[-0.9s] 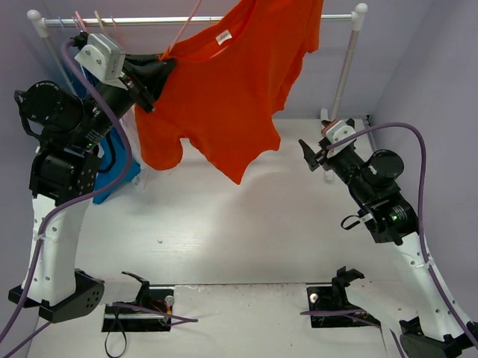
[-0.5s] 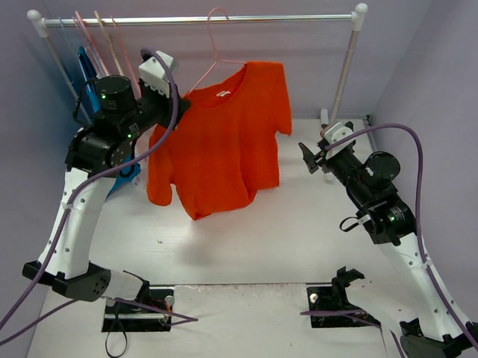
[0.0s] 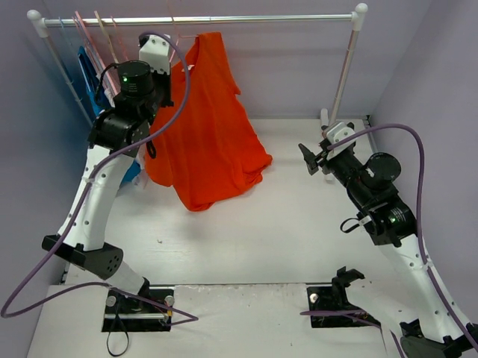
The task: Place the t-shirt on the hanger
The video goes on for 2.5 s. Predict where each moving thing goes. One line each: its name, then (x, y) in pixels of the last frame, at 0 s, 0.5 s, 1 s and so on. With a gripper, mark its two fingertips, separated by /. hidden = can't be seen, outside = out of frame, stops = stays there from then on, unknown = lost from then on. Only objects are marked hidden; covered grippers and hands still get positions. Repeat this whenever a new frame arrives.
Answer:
orange t-shirt: (205, 133) (197, 140) (195, 138) (194, 135) stops
pink hanger: (179, 54) (176, 64) (175, 68) stops
robot's left gripper: (164, 82)/(168, 82) (163, 86)/(167, 87) (150, 85)/(175, 89) (131, 143)/(157, 145) (134, 201)/(158, 201) (139, 202)/(162, 203)
robot's right gripper: (301, 143)/(323, 126) (304, 148)/(326, 131) (302, 152)/(330, 133) (305, 160)/(339, 150) (316, 176)/(350, 174) (317, 177)/(351, 177)

